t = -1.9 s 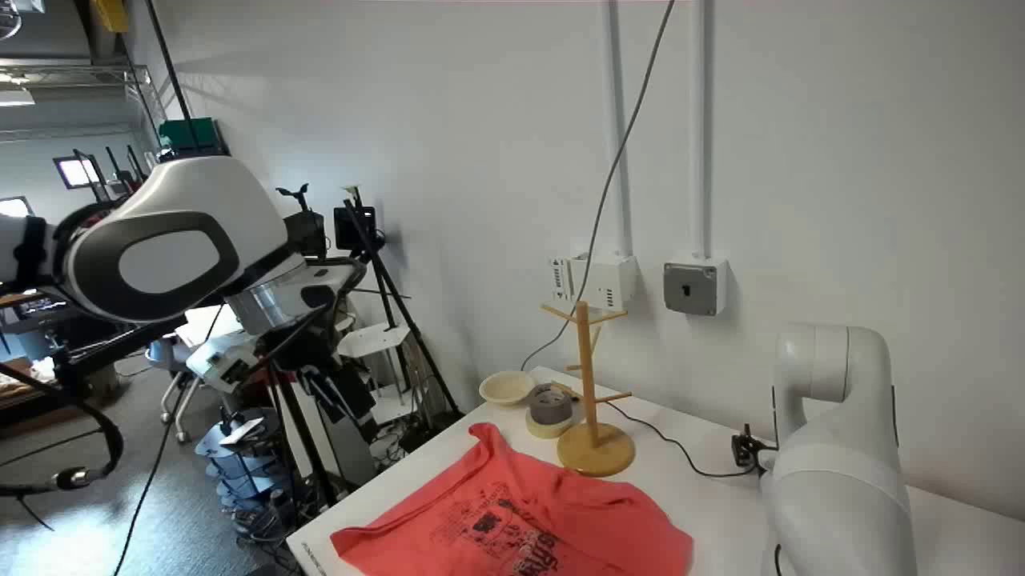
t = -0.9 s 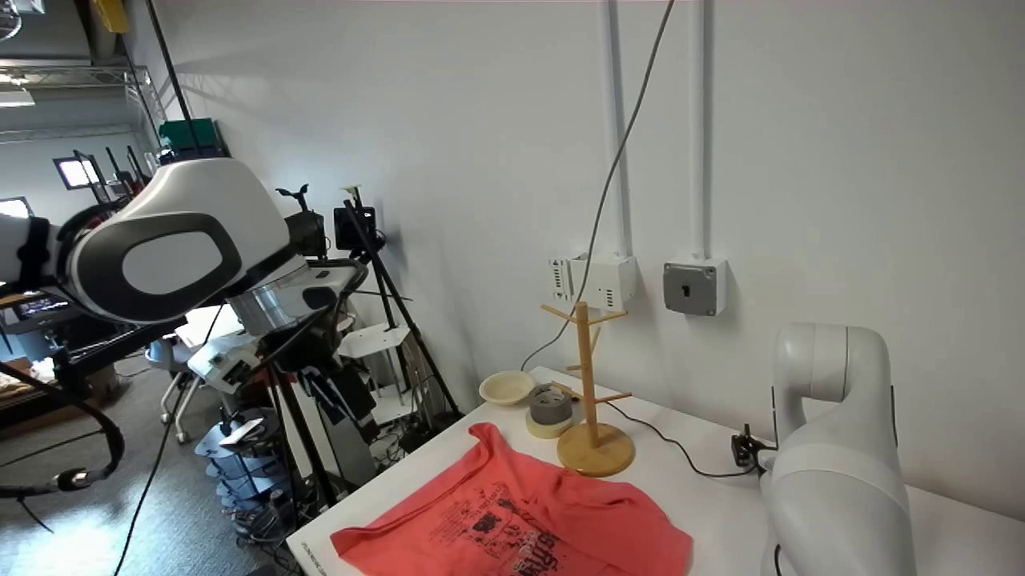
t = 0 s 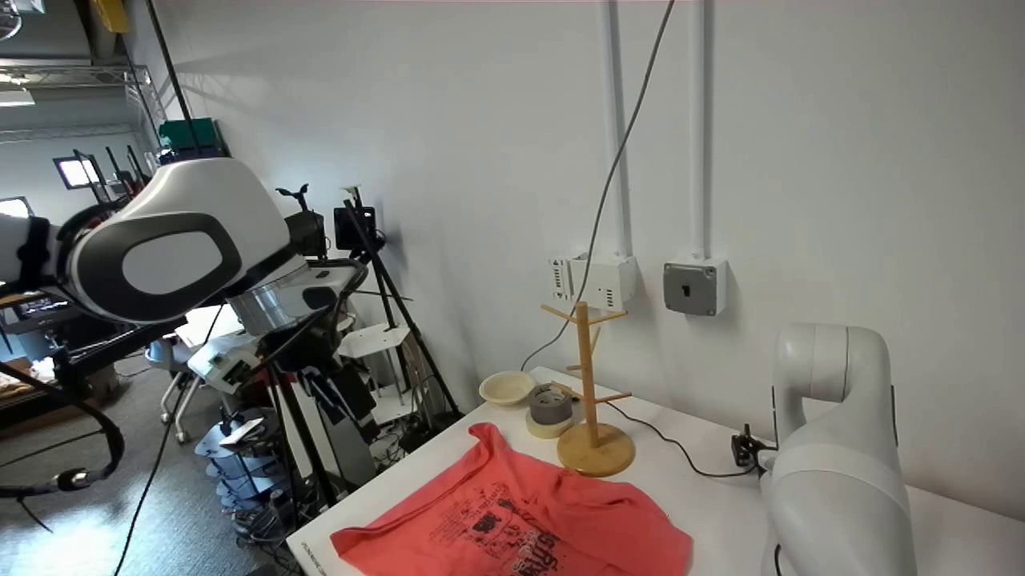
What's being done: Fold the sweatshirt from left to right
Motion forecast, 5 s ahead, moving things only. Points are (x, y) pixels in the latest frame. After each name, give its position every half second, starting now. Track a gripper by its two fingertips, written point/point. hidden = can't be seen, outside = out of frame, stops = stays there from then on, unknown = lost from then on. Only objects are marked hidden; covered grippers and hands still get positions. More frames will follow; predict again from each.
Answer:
gripper: (373, 435)/(343, 420) (373, 435)/(343, 420) (373, 435)/(343, 420) (373, 435)/(343, 420) (373, 435)/(343, 420) (374, 435)/(344, 419) (389, 444)/(357, 428) (405, 444)/(372, 428) (405, 444)/(372, 429) (375, 488)/(341, 472) (374, 506)/(343, 488)

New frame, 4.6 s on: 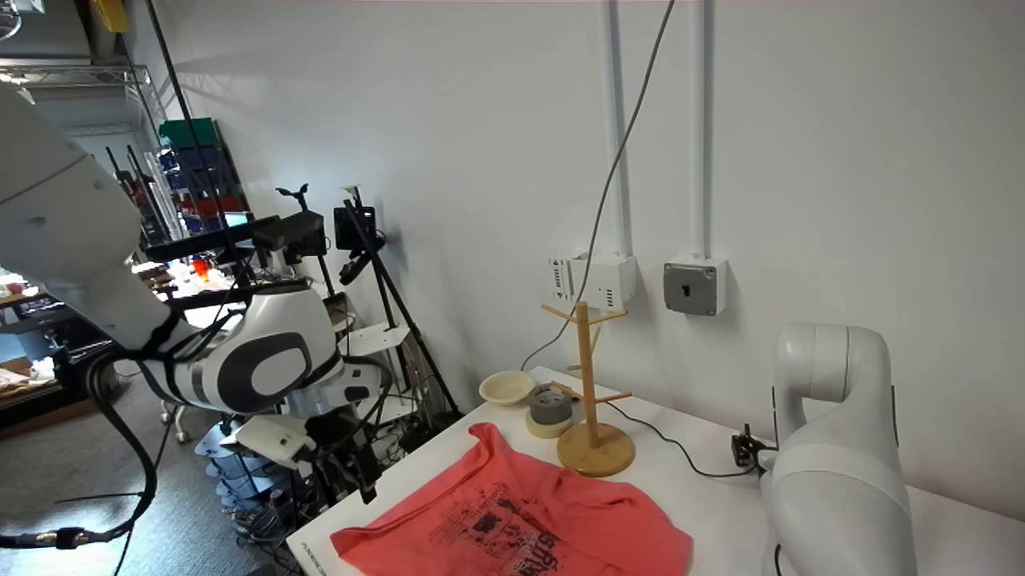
red printed sweatshirt: (514, 528) (514, 528) (514, 528) (514, 528) (514, 528) (513, 527) (513, 526) (515, 525) (525, 527) (547, 530) (567, 536)
gripper: (371, 495)/(337, 479) (375, 507)/(345, 489) (372, 518)/(342, 499) (364, 540)/(334, 520) (367, 542)/(339, 521) (359, 552)/(339, 534) (358, 540)/(353, 535) (361, 525)/(360, 524) (397, 546)/(395, 546) (450, 574)/(449, 574) outside

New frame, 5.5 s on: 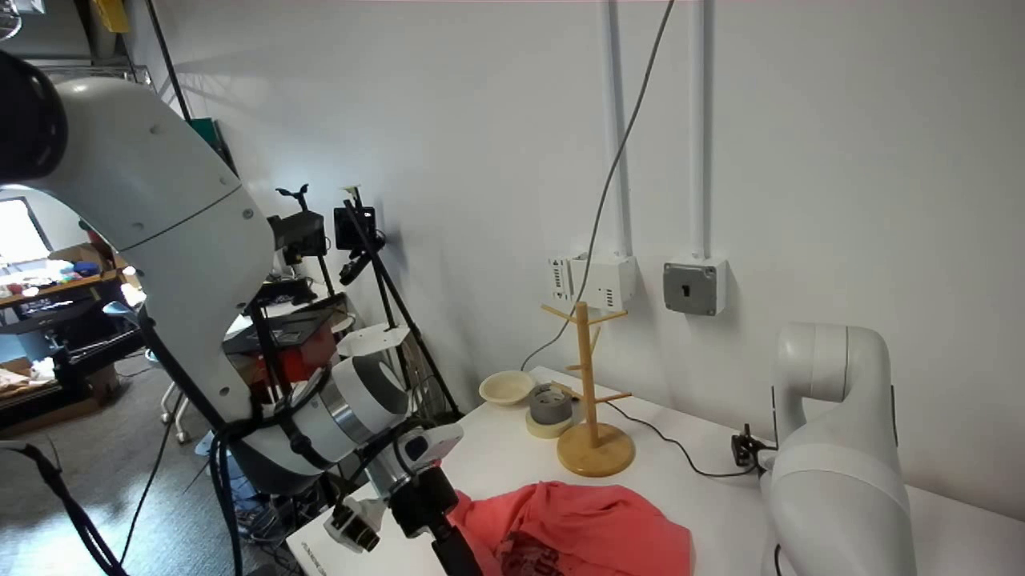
gripper: outside outside (481, 526)/(461, 517) (467, 493)/(436, 480) (442, 513)/(404, 501) (440, 526)/(398, 518) (452, 497)/(409, 489) (463, 498)/(419, 493) (470, 511)/(430, 508) (464, 512)/(449, 511) (468, 517)/(466, 516)

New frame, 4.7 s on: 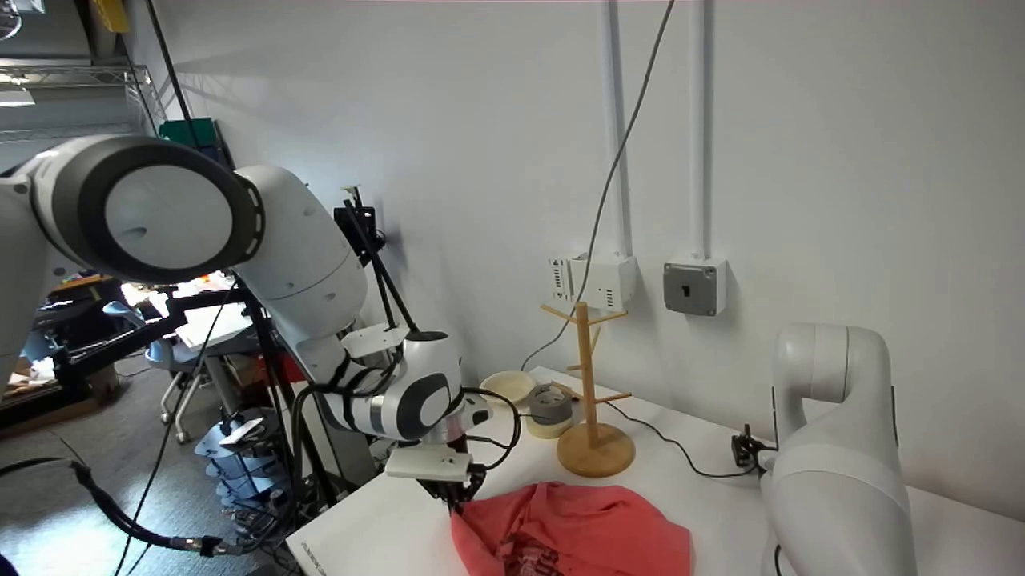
red printed sweatshirt: (570, 538) (575, 537) (581, 536) (586, 536) (591, 536) (596, 536) (595, 538) (595, 540) (586, 538) (568, 533) (553, 528)
gripper: (461, 513)/(455, 513) (478, 514)/(476, 514) (529, 497)/(527, 498) (578, 480)/(577, 482) (610, 469)/(609, 471) (620, 488)/(616, 497) (622, 482)/(609, 504) (606, 497)/(579, 512) (593, 505)/(556, 510) (565, 504)/(524, 503) (540, 494)/(499, 492)

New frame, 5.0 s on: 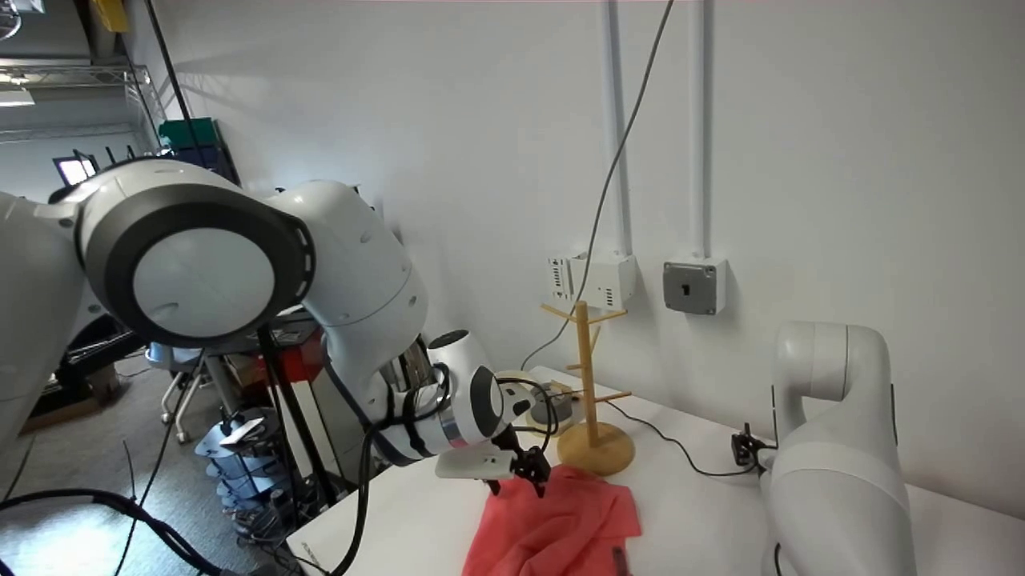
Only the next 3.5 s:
gripper: (540, 494)/(499, 492) (542, 481)/(501, 482) (538, 431)/(498, 438) (510, 415)/(471, 419) (481, 416)/(443, 419) stops

